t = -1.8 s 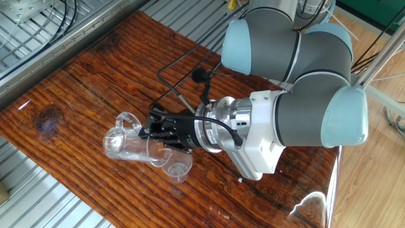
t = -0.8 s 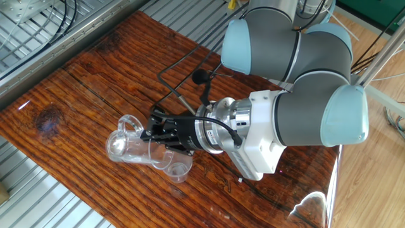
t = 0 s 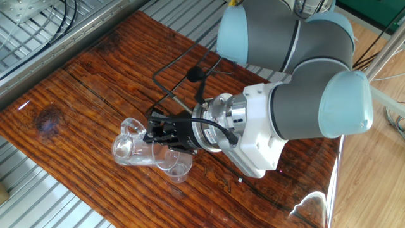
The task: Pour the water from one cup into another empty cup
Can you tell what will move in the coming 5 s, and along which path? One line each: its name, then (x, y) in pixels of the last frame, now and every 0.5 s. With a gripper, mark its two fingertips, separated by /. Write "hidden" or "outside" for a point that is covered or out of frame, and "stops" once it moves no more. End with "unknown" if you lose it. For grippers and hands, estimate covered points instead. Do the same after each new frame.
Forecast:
clear glass mug with handle: (144, 148) (143, 148) (146, 144) (151, 139) (168, 138) (170, 136) (162, 130) (153, 124) (155, 119) (160, 116) (165, 113)
small clear plastic cup: (177, 164) (177, 164) (177, 164) (177, 164) (187, 167) (187, 167) (179, 164) stops
gripper: (144, 131)/(143, 130) (138, 132)/(137, 131) (137, 128)/(137, 128) (151, 128)/(150, 128) (162, 128)/(161, 128) (163, 124)/(162, 124) (153, 119)/(152, 119) (145, 113)/(144, 113) (146, 110)/(145, 110) (149, 107)/(149, 107) (156, 103)/(155, 103)

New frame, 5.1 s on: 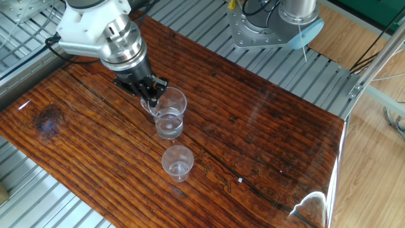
clear glass mug with handle: (166, 112) (169, 111) (173, 104) (174, 103) (174, 103) (175, 104) (176, 106) (176, 108) (175, 110) stops
gripper: (156, 103)/(155, 103) (157, 103)/(157, 103) (162, 96)/(161, 96) (165, 95)/(165, 95) (164, 96)/(164, 96) (165, 97)/(164, 97) (166, 99)/(165, 98) (166, 101)/(165, 101) (165, 103)/(165, 103) stops

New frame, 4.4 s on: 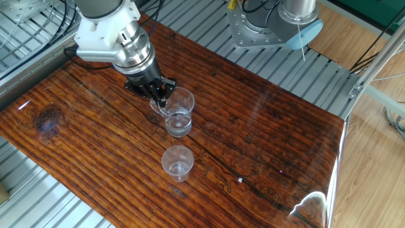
gripper: (166, 104)/(164, 104) (165, 104)/(163, 104) (166, 104)/(162, 104) (165, 105)/(161, 105) (166, 106)/(160, 105) (169, 106)/(159, 106) (169, 105)/(156, 105) (169, 101)/(155, 101) (161, 97)/(147, 95) (139, 109)/(139, 109) (136, 120)/(135, 119)

